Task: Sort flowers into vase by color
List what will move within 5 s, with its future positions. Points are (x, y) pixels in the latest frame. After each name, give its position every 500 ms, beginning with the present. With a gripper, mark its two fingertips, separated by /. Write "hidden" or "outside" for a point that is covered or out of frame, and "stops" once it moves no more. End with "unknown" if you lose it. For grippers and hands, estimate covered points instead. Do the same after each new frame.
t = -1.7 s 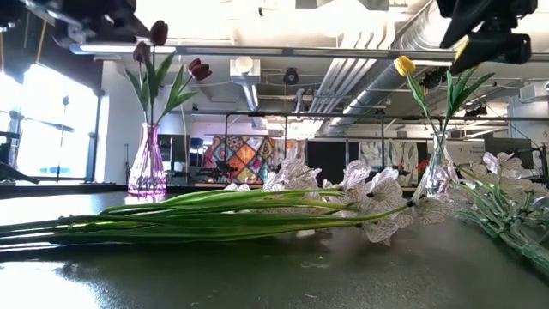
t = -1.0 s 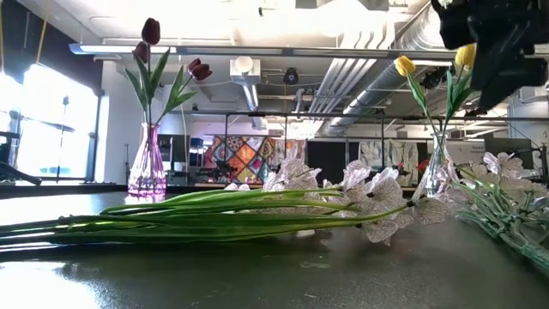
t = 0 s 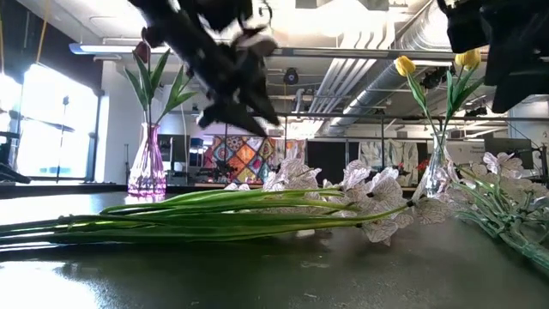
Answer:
white flower bunch: (292, 192) (292, 192) (292, 191) (292, 190) (292, 190) (292, 190) (299, 156) (316, 66) hidden hidden hidden
left gripper: (267, 136)/(280, 124) (263, 173)/(280, 161) (265, 184)/(279, 176) (269, 179)/(275, 176) (260, 189)/(267, 185) (255, 198)/(261, 195) (265, 167)/(270, 164) (288, 86)/(295, 82) outside outside outside
right gripper: (486, 85)/(494, 112) (498, 90)/(511, 117) (506, 95)/(520, 121) (510, 101)/(525, 125) (501, 99)/(518, 123) (491, 98)/(510, 121) (493, 100)/(509, 121) (492, 100)/(507, 120) (472, 85)/(484, 112) (433, 67)/(444, 103) (350, 48)/(372, 98)

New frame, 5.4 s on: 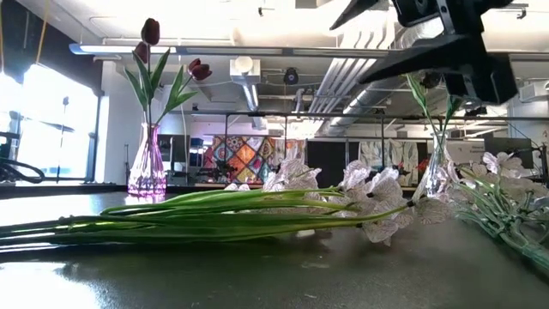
right gripper: (330, 29)/(358, 82) (342, 26)/(373, 82) (342, 38)/(378, 92) (333, 49)/(368, 100) (331, 55)/(367, 105) (331, 63)/(369, 111) (333, 62)/(373, 111) (336, 55)/(375, 106) (331, 31)/(369, 84) (326, 17)/(362, 72) (327, 15)/(361, 69)

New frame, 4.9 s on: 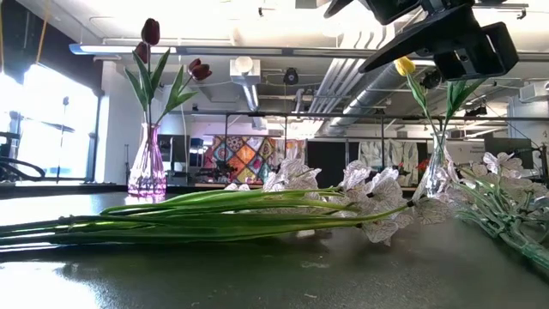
white flower bunch with grey-green stems: (499, 208) (499, 208) (499, 208) (499, 208) (499, 208) (499, 208) (499, 208) (488, 207) (470, 206) (405, 163) (336, 24)
right gripper: (324, 16)/(359, 71) (338, 11)/(369, 61) (351, 5)/(378, 50) (365, 0)/(388, 39) (392, 9)/(411, 65) (452, 69)/(466, 108) (508, 151)/(518, 158) (482, 180)/(495, 184) (467, 205)/(488, 206) (401, 160)/(415, 161) (334, 11)/(342, 10)

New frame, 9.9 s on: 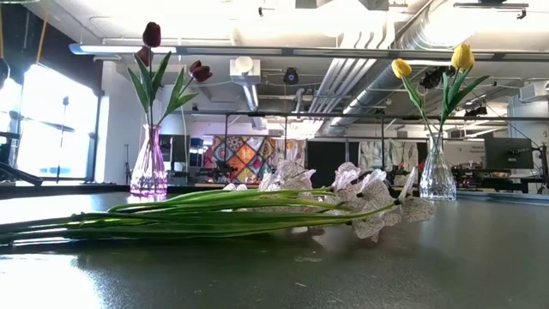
right gripper: outside outside outside outside outside (351, 1)/(362, 29) (340, 11)/(356, 50) (340, 10)/(354, 50) (364, 22)/(377, 61) (380, 71)/(375, 97) (253, 150)/(267, 163)

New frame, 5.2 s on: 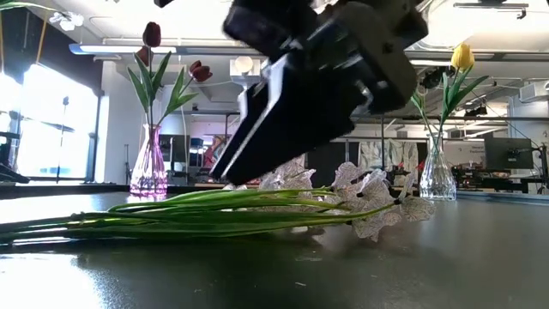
white flower bunch with long green leaves: (249, 211) (262, 208) (278, 103) (277, 17) (220, 9) (201, 11) (200, 15) (171, 17) (132, 15) (87, 8) (70, 5)
right gripper: (211, 176)/(231, 185) (250, 207)/(260, 211) (268, 101)/(277, 105) (275, 14)/(282, 17) (244, 0)/(249, 2) outside outside outside outside outside outside

